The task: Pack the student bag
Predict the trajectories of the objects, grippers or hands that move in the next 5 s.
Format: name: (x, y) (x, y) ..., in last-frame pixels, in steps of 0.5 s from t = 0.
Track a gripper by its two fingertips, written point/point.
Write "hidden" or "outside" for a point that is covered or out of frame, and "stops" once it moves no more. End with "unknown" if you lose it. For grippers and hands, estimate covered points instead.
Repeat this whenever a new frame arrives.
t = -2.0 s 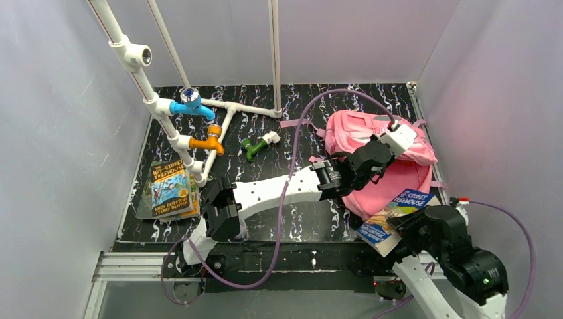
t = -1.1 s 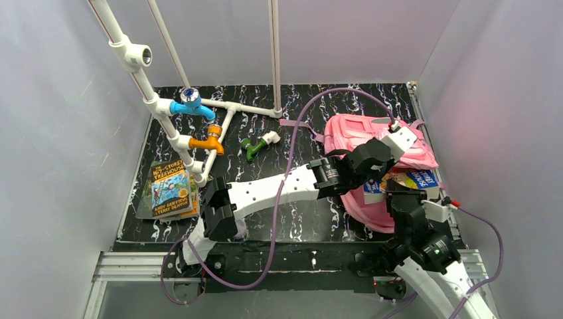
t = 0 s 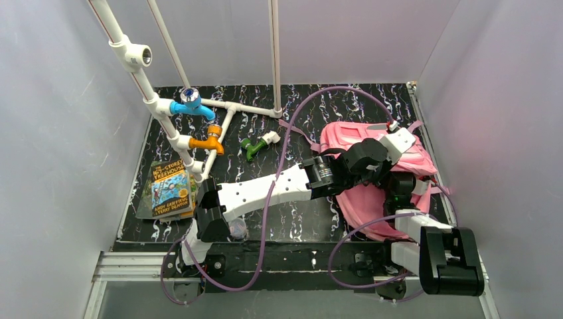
robot's left gripper: (387, 162)/(387, 162) (385, 160)/(385, 160) (384, 160)/(384, 160) (378, 154)/(378, 154) (373, 164)/(373, 164) (328, 186)/(347, 206) (258, 212)/(276, 231) (194, 207)/(221, 205) (181, 198)/(209, 189) (164, 210)/(184, 188) (142, 213)/(155, 189)
robot's right gripper: (382, 155)/(379, 167) (370, 168)/(376, 188) (375, 166)/(378, 172) (373, 186)/(388, 202) (402, 184)/(425, 197) (369, 143)/(392, 150) (278, 185)/(297, 183) (267, 184)/(286, 184) (277, 182)/(296, 182) (281, 183)/(301, 181) (261, 199)/(278, 197)

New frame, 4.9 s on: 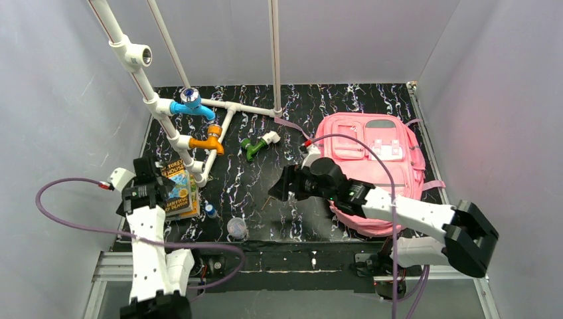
black 169-Storey Treehouse book: (172, 189) (172, 189) (173, 188) (175, 181) (175, 176) stops
robot's left gripper: (148, 220)/(162, 195) (145, 201)/(161, 180) (156, 193)/(170, 174) (163, 173)/(171, 156) (169, 164)/(176, 149) (170, 163)/(177, 148) (170, 163)/(178, 147) (166, 170)/(177, 151) (168, 167)/(176, 152) stops
robot's right gripper: (269, 191)/(287, 188) (244, 199)/(260, 198) (232, 178)/(246, 179) (207, 149)/(221, 152) (203, 156)/(216, 159) (205, 159)/(213, 162) (202, 163)/(211, 166) (197, 158)/(205, 164) (190, 151)/(197, 155) stops

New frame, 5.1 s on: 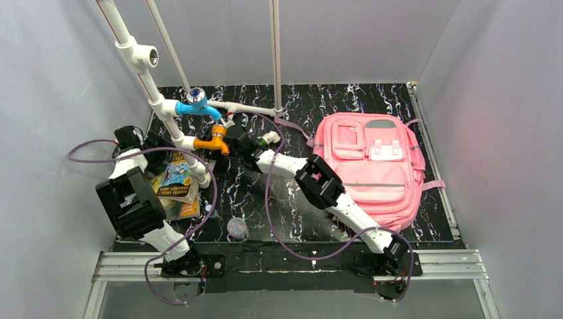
black 169-Storey Treehouse book: (179, 175) (179, 176) (179, 175) (179, 164) (204, 128) (231, 98) (301, 95) (342, 156) (332, 150) (324, 146) (327, 148)
robot's left gripper: (170, 167)/(179, 152) (170, 167)/(179, 152) (170, 168)/(180, 150) (155, 155)/(168, 135) (138, 152)/(152, 127) (92, 91)/(124, 74) (189, 50)/(205, 77) (306, 98)/(321, 123) (312, 127)/(332, 132) (318, 134)/(326, 134) (318, 136)/(319, 136)
robot's right gripper: (188, 148)/(199, 154) (192, 158)/(201, 164) (189, 152)/(193, 155) (189, 140)/(190, 141) (204, 121)/(205, 122) (218, 89)/(219, 90) (259, 70)/(260, 72) (331, 91)/(333, 92) (356, 138)/(358, 139) (348, 125)/(349, 126) (338, 134)/(349, 138)

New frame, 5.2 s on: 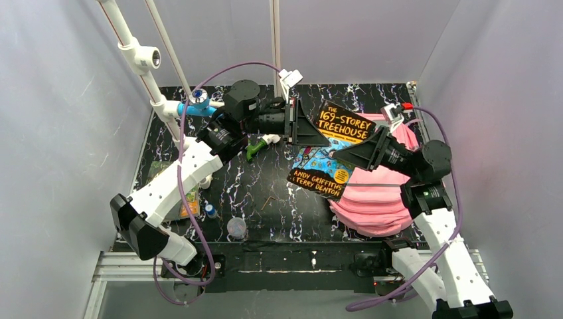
pink backpack: (369, 174) (369, 174) (369, 174) (369, 174) (369, 174) (369, 174) (369, 174) (369, 174) (365, 168) (360, 164) (358, 170)
black 169-Storey Treehouse book: (332, 151) (342, 144) (368, 140) (409, 167) (451, 194) (454, 191) (449, 191) (447, 192) (423, 201) (396, 207) (378, 193)
robot's left gripper: (329, 142)/(330, 142) (322, 137)/(331, 138) (305, 136)/(325, 149) (345, 166)/(361, 196) (359, 195)/(364, 218) (357, 201)/(364, 225) (361, 185)/(372, 210) (363, 185)/(369, 203) (368, 163)/(368, 163) (364, 149)/(365, 149) (368, 155)/(368, 155)
robot's right gripper: (334, 151)/(332, 151) (338, 150)/(338, 150) (363, 145)/(368, 146) (418, 163)/(425, 166) (455, 190)/(463, 194) (445, 190)/(451, 194) (440, 190)/(447, 194) (437, 192)/(444, 195) (431, 201)/(437, 204) (375, 200)/(378, 204) (364, 181)/(366, 184)

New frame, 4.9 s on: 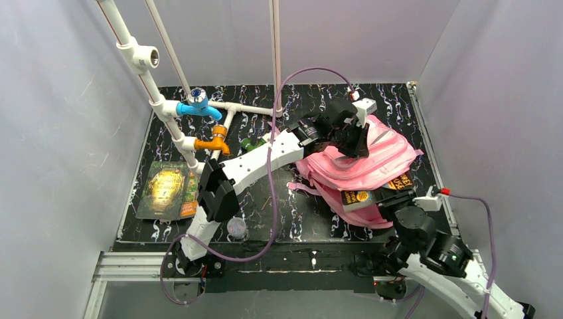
robot's left gripper: (368, 154)/(368, 155) (367, 155)/(368, 155) (365, 153)/(365, 153) (364, 152)/(364, 152) (353, 159)/(368, 166) (307, 177)/(322, 200) (212, 200)/(228, 216) (159, 182)/(189, 176) (151, 199)/(175, 180) (138, 192)/(154, 171) (139, 212)/(149, 188)
robot's right gripper: (372, 185)/(374, 188) (357, 173)/(359, 176) (366, 155)/(366, 159) (368, 167)/(380, 189) (408, 166)/(435, 182) (338, 133)/(360, 137) (252, 151)/(270, 152) (250, 147)/(269, 148) (253, 145)/(271, 145) (236, 156)/(252, 159) (217, 151)/(232, 154)

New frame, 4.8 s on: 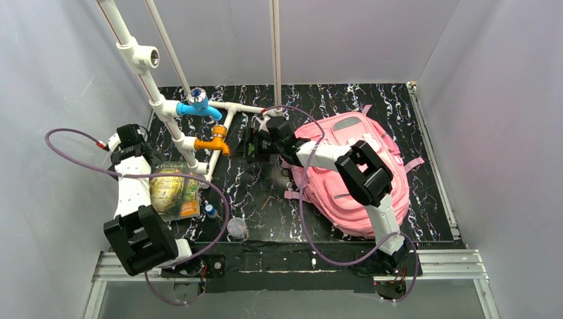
dark green book with gold oval: (164, 190) (164, 190) (164, 190) (164, 189) (165, 179) (176, 150) (203, 132) (229, 128) (263, 124) (295, 111) (312, 102)
green tap with white elbow: (259, 145) (259, 145) (259, 145) (259, 145) (259, 145) (259, 145) (259, 145) (259, 145) (270, 144) (288, 140) (293, 139)
robot's left gripper: (137, 190)/(155, 170) (141, 217)/(147, 191) (155, 232)/(151, 207) (150, 216)/(144, 198) (147, 195)/(147, 194) (150, 160)/(149, 159) (185, 135)/(185, 134) (183, 147)/(180, 130) (113, 96)/(134, 85) (44, 11)/(80, 2) (84, 7)/(135, 46)
robot's right gripper: (230, 155)/(246, 158) (218, 152)/(232, 154) (220, 157)/(235, 158) (228, 146)/(242, 148) (229, 146)/(244, 147) (226, 138)/(240, 145) (228, 124)/(236, 139) (239, 124)/(241, 127) (299, 110)/(303, 111) (313, 101)/(316, 102) (322, 94)/(326, 96)

